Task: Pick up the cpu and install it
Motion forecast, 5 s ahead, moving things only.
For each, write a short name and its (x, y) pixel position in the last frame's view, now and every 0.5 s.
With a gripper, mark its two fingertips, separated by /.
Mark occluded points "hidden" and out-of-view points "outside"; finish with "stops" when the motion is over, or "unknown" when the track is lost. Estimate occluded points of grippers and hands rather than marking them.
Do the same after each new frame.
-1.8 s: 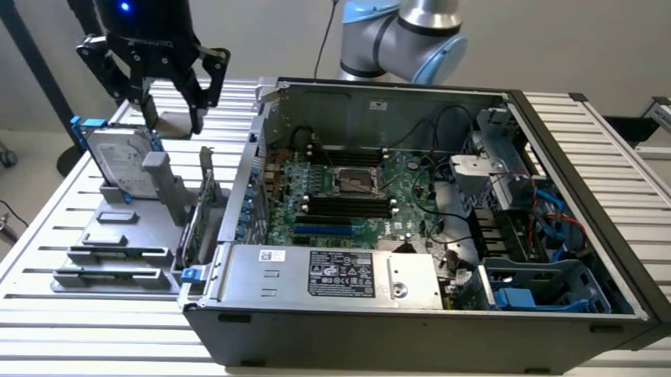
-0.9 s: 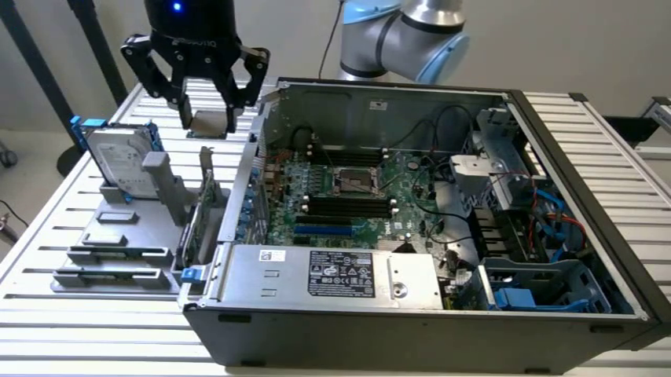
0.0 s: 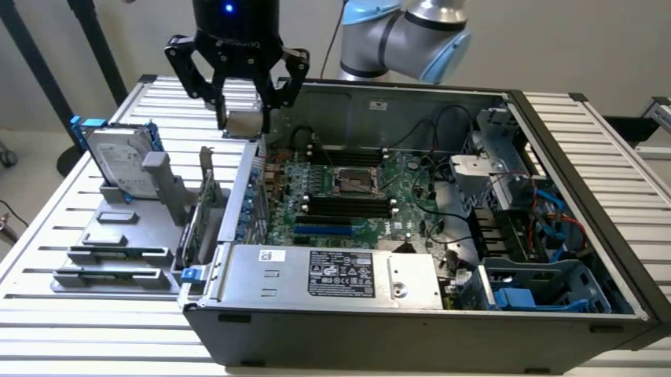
square silver CPU: (243, 125) (263, 125) (282, 126) (300, 126) (312, 126) (320, 126) (329, 127) (339, 129) (348, 131) (355, 133) (360, 136)
gripper: (264, 129)/(226, 126) (283, 130)/(245, 127) (302, 131)/(266, 128) (318, 131)/(283, 128) (328, 130)/(295, 127) (336, 130)/(304, 127) (343, 131)/(312, 129) (353, 133)/(323, 131) (362, 135)/(333, 133) (369, 138)/(341, 135) (374, 140)/(346, 138)

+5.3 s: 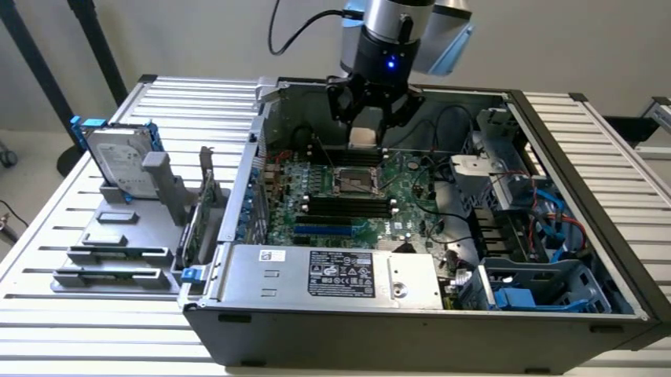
square silver CPU: (363, 138) (362, 143) (361, 147) (360, 152) (360, 156) stops
gripper: (375, 142)/(348, 140) (375, 146)/(348, 143) (374, 151)/(347, 148) (373, 155)/(347, 152) (372, 159)/(346, 157) (372, 161)/(345, 159) stops

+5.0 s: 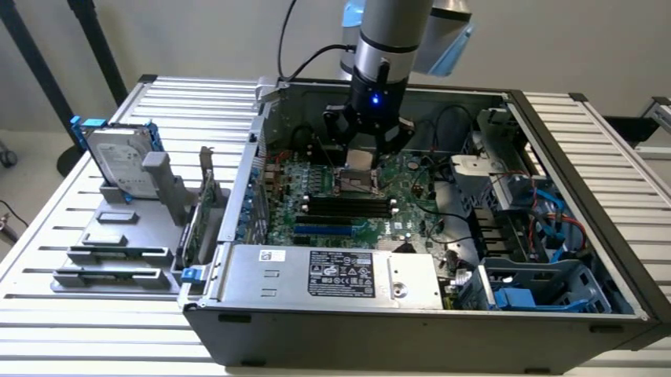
gripper: (372, 166)/(346, 160) (372, 168)/(346, 161) (372, 170)/(347, 162) (372, 171)/(348, 162) (372, 172)/(349, 162) (371, 173)/(349, 162) (371, 174)/(350, 162) stops

